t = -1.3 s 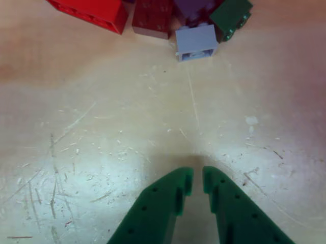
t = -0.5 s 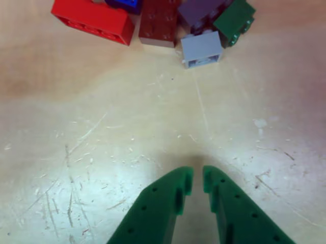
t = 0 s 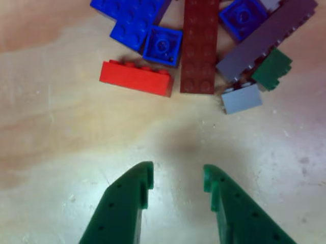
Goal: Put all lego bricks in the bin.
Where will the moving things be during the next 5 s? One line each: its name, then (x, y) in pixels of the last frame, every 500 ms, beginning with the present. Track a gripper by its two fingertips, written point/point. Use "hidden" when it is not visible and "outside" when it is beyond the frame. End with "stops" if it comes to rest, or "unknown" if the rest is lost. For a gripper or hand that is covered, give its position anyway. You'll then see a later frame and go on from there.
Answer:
red 2x4 lego brick: (137, 78) (147, 114) (157, 151) (165, 180) (165, 180) (165, 179) (167, 161) (171, 138) hidden hidden hidden
green 2x2 lego brick: (271, 70) (284, 113) (296, 157) (306, 192) hidden hidden hidden hidden hidden (207, 135) (182, 132)
light gray 2x2 lego brick: (241, 98) (256, 141) (271, 183) (283, 218) hidden hidden hidden hidden hidden (191, 175) (127, 199)
dark gray 2x6 lego brick: (267, 38) (278, 81) (289, 125) (297, 160) hidden hidden hidden hidden hidden (189, 108) (143, 127)
blue 2x4 lego brick: (112, 3) (126, 42) (139, 82) (149, 171) hidden hidden hidden hidden hidden (33, 97) hidden
blue 2x4 lego brick: (141, 16) (151, 60) (162, 104) (167, 190) hidden hidden hidden hidden hidden (54, 134) hidden
blue 2x2 lego brick: (162, 46) (176, 87) (189, 128) (200, 161) hidden hidden hidden hidden hidden (93, 149) (23, 176)
brown 2x6 lego plate: (200, 42) (210, 76) (221, 110) (212, 183) hidden hidden hidden hidden hidden (108, 104) (35, 138)
blue 2x2 lego brick: (243, 17) (253, 61) (263, 104) (244, 188) hidden hidden hidden hidden hidden (154, 97) (66, 118)
blue 2x2 lego brick: hidden hidden hidden (288, 83) hidden hidden hidden hidden hidden (147, 28) (42, 44)
light gray 2x4 lego brick: (273, 3) (286, 41) (299, 79) (310, 109) hidden hidden hidden hidden hidden (185, 46) (85, 61)
light gray 2x4 lego brick: hidden hidden hidden (266, 114) hidden hidden hidden hidden hidden hidden (45, 6)
narrow green lego brick: hidden hidden hidden (229, 149) hidden hidden hidden hidden hidden (112, 44) (28, 75)
tiny black lego brick: hidden hidden hidden (186, 166) hidden hidden hidden hidden hidden (60, 93) hidden
small red lego brick: hidden hidden hidden (200, 139) hidden hidden hidden hidden hidden (64, 47) hidden
black 2x4 lego brick: hidden hidden hidden (233, 46) hidden hidden hidden hidden hidden (59, 17) hidden
green two-finger gripper: (150, 163)/(207, 165) (139, 162)/(208, 165) (129, 162)/(208, 166) (121, 163)/(209, 166) (121, 162)/(208, 166) (121, 163)/(208, 166) (79, 170)/(208, 166) (27, 179)/(207, 166) (49, 175)/(207, 166) (104, 164)/(207, 166) (144, 167)/(207, 166)

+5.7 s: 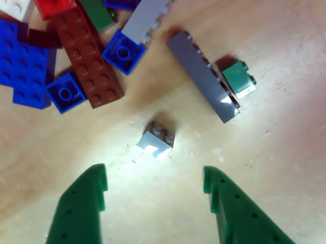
red 2x4 lego brick: hidden hidden hidden hidden hidden hidden (140, 124) hidden (130, 193) hidden hidden
green 2x2 lego brick: (239, 79) (153, 176) (154, 188) (178, 160) (179, 167) (189, 171) (190, 170) (189, 171) (197, 188) hidden hidden
light gray 2x2 lego brick: (156, 141) (70, 224) (42, 234) hidden hidden hidden hidden hidden hidden hidden (146, 184)
dark gray 2x6 lego brick: (204, 77) (115, 174) (89, 205) (35, 229) (32, 230) (84, 239) hidden hidden hidden hidden (312, 18)
blue 2x4 lego brick: (4, 53) hidden hidden hidden hidden hidden hidden hidden hidden (136, 184) hidden
blue 2x4 lego brick: (34, 74) hidden hidden hidden hidden (4, 170) hidden hidden hidden (151, 199) hidden
blue 2x2 lego brick: (66, 93) hidden hidden hidden hidden (23, 187) hidden hidden hidden (171, 210) hidden
brown 2x6 lego plate: (86, 55) (9, 147) (5, 167) (8, 121) (9, 114) (47, 155) hidden hidden hidden (186, 191) hidden
blue 2x2 lego brick: (124, 52) (35, 137) (19, 136) (33, 101) (42, 112) (80, 154) hidden hidden hidden (207, 189) hidden
blue 2x2 lego brick: (121, 2) (39, 78) (30, 68) (43, 26) (57, 43) (83, 102) hidden hidden hidden (212, 152) hidden
light gray 2x4 lego brick: (148, 16) (68, 101) (60, 97) (76, 59) (84, 74) (105, 120) hidden hidden hidden (229, 163) hidden
light gray 2x4 lego brick: hidden (44, 38) (46, 30) (84, 4) (81, 11) (86, 70) hidden hidden hidden (215, 132) hidden
narrow green lego brick: (97, 10) (13, 86) (5, 84) (11, 35) (18, 47) (57, 109) hidden hidden hidden (193, 158) hidden
tiny black lego brick: (44, 39) hidden hidden hidden hidden (9, 138) hidden hidden hidden (162, 176) hidden
small red lego brick: (55, 5) hidden hidden hidden hidden (21, 107) hidden hidden hidden (171, 155) hidden
black 2x4 lego brick: hidden hidden hidden hidden hidden (25, 75) hidden hidden hidden (177, 136) hidden
green two-finger gripper: (102, 165)/(207, 167) (79, 167)/(206, 167) (115, 164)/(206, 166) (143, 163)/(206, 166) (122, 163)/(206, 166) (172, 164)/(207, 166) (172, 164)/(207, 165) (171, 165)/(207, 166) (68, 168)/(206, 166) (83, 167)/(207, 166) (89, 167)/(207, 168)

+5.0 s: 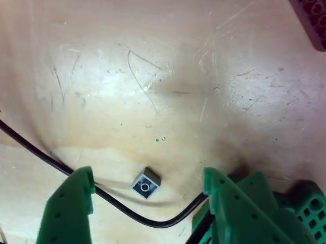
light gray 2x2 lego brick: (146, 184) (144, 127) (135, 107) (146, 150) (147, 144) (147, 138) (148, 132) (160, 147) (173, 163) (185, 178) (185, 178)
green two-finger gripper: (89, 167)/(207, 168) (91, 166)/(206, 166) (111, 164)/(206, 167) (122, 162)/(206, 166) (121, 162)/(206, 166) (119, 163)/(207, 166) (118, 163)/(207, 166) (132, 163)/(207, 166) (147, 164)/(208, 166) (161, 164)/(208, 166) (161, 163)/(208, 166)

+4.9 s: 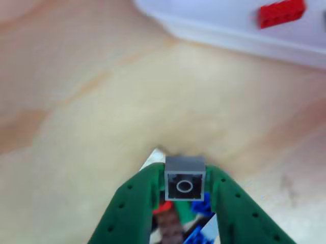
red 2x4 lego brick: (281, 13) (111, 202) (139, 130) hidden hidden hidden (244, 112) (161, 127) (232, 59) hidden hidden
green 2x2 lego brick: (325, 19) (176, 195) (190, 108) hidden hidden hidden (285, 105) (230, 126) (296, 62) hidden hidden
light gray 2x2 lego brick: (185, 178) (185, 178) (187, 154) hidden hidden hidden (279, 133) (247, 172) (306, 97) hidden hidden
dark gray 2x6 lego brick: hidden hidden hidden (155, 131) (165, 145) (175, 158) (185, 172) (195, 174) (266, 87) hidden hidden
blue 2x4 lego brick: hidden hidden hidden hidden hidden hidden hidden hidden (151, 240) (153, 95) (130, 77)
blue 2x4 lego brick: hidden hidden hidden (80, 5) hidden hidden hidden hidden hidden (190, 92) (178, 99)
blue 2x2 lego brick: hidden hidden hidden (116, 19) hidden hidden hidden hidden hidden (232, 116) (224, 151)
brown 2x6 lego plate: (171, 230) hidden hidden (152, 18) hidden hidden hidden hidden (192, 239) (253, 105) (246, 86)
blue 2x2 lego brick: (199, 239) hidden hidden (192, 11) hidden hidden hidden hidden (218, 243) (298, 107) (299, 88)
blue 2x2 lego brick: (203, 204) hidden hidden hidden hidden hidden hidden hidden (218, 221) (302, 46) (305, 16)
light gray 2x4 lego brick: (216, 223) hidden hidden (224, 3) hidden hidden hidden hidden hidden hidden hidden
light gray 2x4 lego brick: hidden hidden hidden hidden hidden hidden (190, 241) hidden (219, 201) hidden hidden
narrow green lego brick: (184, 209) hidden hidden hidden hidden hidden hidden hidden (204, 225) (281, 55) (273, 26)
tiny black lego brick: (153, 224) hidden hidden hidden hidden hidden hidden hidden (173, 240) (214, 87) (194, 54)
small red lego brick: (162, 205) hidden hidden hidden hidden hidden hidden hidden (182, 222) (233, 48) (218, 14)
black 2x4 lego brick: hidden hidden hidden hidden hidden hidden (166, 239) hidden (187, 202) hidden hidden
green two-finger gripper: (161, 164)/(208, 166) (161, 163)/(208, 165) (42, 173)/(206, 166) (60, 171)/(206, 167) (93, 168)/(207, 167) (127, 166)/(208, 166) (161, 163)/(209, 166) (96, 166)/(207, 166) (47, 173)/(206, 166) (41, 173)/(206, 166) (36, 174)/(206, 166)

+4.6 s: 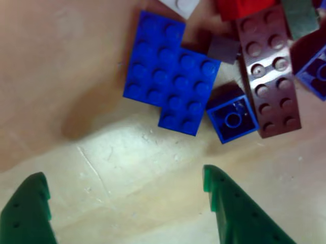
red 2x4 lego brick: hidden hidden hidden hidden hidden hidden hidden (196, 172) (106, 134) (178, 1) hidden
green 2x2 lego brick: hidden hidden hidden hidden hidden hidden hidden (249, 171) (178, 128) hidden hidden
light gray 2x2 lego brick: hidden hidden hidden hidden hidden hidden hidden (265, 203) (208, 158) (262, 3) hidden
dark gray 2x6 lego brick: hidden hidden hidden hidden hidden hidden hidden (225, 193) (147, 157) (208, 6) hidden
blue 2x4 lego brick: (154, 58) (124, 81) (94, 104) (106, 131) (127, 143) (141, 164) (146, 174) (147, 176) (162, 170) (231, 5) hidden
blue 2x4 lego brick: (190, 92) (175, 101) (161, 110) (166, 138) (179, 156) (184, 186) (185, 200) (189, 192) (212, 146) (274, 2) hidden
blue 2x2 lego brick: (232, 116) (222, 159) (211, 203) (204, 230) hidden hidden (187, 242) hidden hidden hidden (191, 122)
brown 2x6 lego plate: (268, 71) (241, 90) (213, 108) (233, 135) (260, 164) (254, 177) (249, 146) hidden hidden (205, 162) (293, 20)
blue 2x2 lego brick: (318, 73) (294, 92) (270, 111) (291, 133) (315, 163) (300, 181) (288, 151) hidden hidden (195, 193) hidden
blue 2x2 lego brick: (322, 3) (301, 19) (279, 36) (294, 71) (316, 113) (318, 129) (309, 99) hidden hidden (194, 160) hidden
light gray 2x4 lego brick: hidden hidden (305, 75) hidden hidden (323, 182) (321, 137) hidden hidden (212, 160) hidden
light gray 2x4 lego brick: hidden hidden (308, 5) (305, 25) (316, 61) (309, 82) (294, 59) hidden hidden (176, 144) hidden
narrow green lego brick: (301, 13) (266, 29) (232, 46) (244, 78) (274, 115) (277, 128) (268, 100) hidden hidden (177, 169) hidden
tiny black lego brick: (224, 49) (186, 55) (149, 61) (152, 91) (182, 115) (184, 141) (191, 127) hidden hidden (143, 195) hidden
small red lego brick: (246, 5) (211, 17) (177, 28) (181, 63) (213, 95) (198, 109) (190, 94) hidden hidden (139, 177) hidden
black 2x4 lego brick: hidden hidden (190, 8) (216, 25) (262, 51) (242, 67) (220, 52) hidden hidden (143, 153) hidden
green two-finger gripper: (41, 173)/(206, 166) (35, 175)/(206, 166) (29, 177)/(206, 167) (79, 169)/(207, 167) (76, 168)/(207, 167) (103, 165)/(208, 167) (121, 163)/(209, 166) (107, 164)/(208, 166) (41, 173)/(206, 165) (59, 171)/(206, 167) (71, 168)/(206, 167)

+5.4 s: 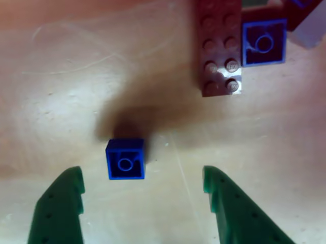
red 2x4 lego brick: hidden hidden hidden (199, 65) (105, 165) hidden hidden hidden (243, 26) (129, 124) hidden
green 2x2 lego brick: hidden hidden hidden (313, 8) (168, 151) hidden hidden hidden hidden (195, 109) hidden
light gray 2x2 lego brick: hidden hidden hidden (280, 97) (196, 201) hidden hidden hidden hidden (225, 159) hidden
dark gray 2x6 lego brick: hidden hidden hidden (232, 87) (139, 190) hidden hidden hidden (280, 38) (163, 146) hidden
blue 2x4 lego brick: hidden hidden hidden (251, 94) (162, 203) hidden hidden hidden (321, 16) hidden hidden
blue 2x4 lego brick: hidden hidden hidden (284, 84) (192, 175) hidden hidden hidden hidden (225, 132) hidden
blue 2x2 lego brick: (125, 159) (164, 163) (185, 165) (185, 164) (143, 105) hidden hidden hidden hidden (135, 90) hidden
brown 2x6 lego plate: (221, 38) (253, 43) (239, 122) (197, 220) hidden (174, 121) (184, 111) (185, 160) (185, 179) (185, 179) hidden
blue 2x2 lego brick: (264, 43) (298, 48) (272, 125) (214, 221) hidden (204, 125) (233, 109) (270, 80) (262, 142) hidden (167, 146)
blue 2x2 lego brick: (302, 2) hidden hidden (228, 180) hidden (217, 80) (257, 56) hidden (277, 131) (196, 219) (195, 103)
light gray 2x4 lego brick: (312, 24) hidden hidden (242, 186) hidden (241, 92) (290, 84) (301, 105) (278, 165) hidden (196, 171)
light gray 2x4 lego brick: hidden hidden hidden (210, 161) hidden (202, 48) (252, 9) (265, 3) (234, 95) hidden (115, 94)
narrow green lego brick: (255, 2) (293, 3) (265, 86) (203, 193) hidden (186, 82) (218, 47) (234, 28) (233, 119) hidden (126, 125)
tiny black lego brick: hidden hidden hidden (161, 207) hidden (125, 103) (123, 70) (129, 102) hidden hidden (86, 222)
small red lego brick: hidden hidden hidden (161, 193) hidden (125, 76) (127, 31) (132, 69) hidden hidden (83, 198)
black 2x4 lego brick: hidden hidden hidden hidden hidden (140, 48) (151, 11) (156, 36) hidden hidden (81, 168)
green two-finger gripper: (78, 167)/(206, 167) (131, 165)/(208, 166) (160, 163)/(208, 166) (153, 163)/(208, 166) (97, 164)/(206, 166) (87, 166)/(206, 167) (96, 165)/(207, 166) (142, 164)/(208, 166) (161, 163)/(208, 166) (148, 163)/(208, 165) (84, 167)/(207, 166)

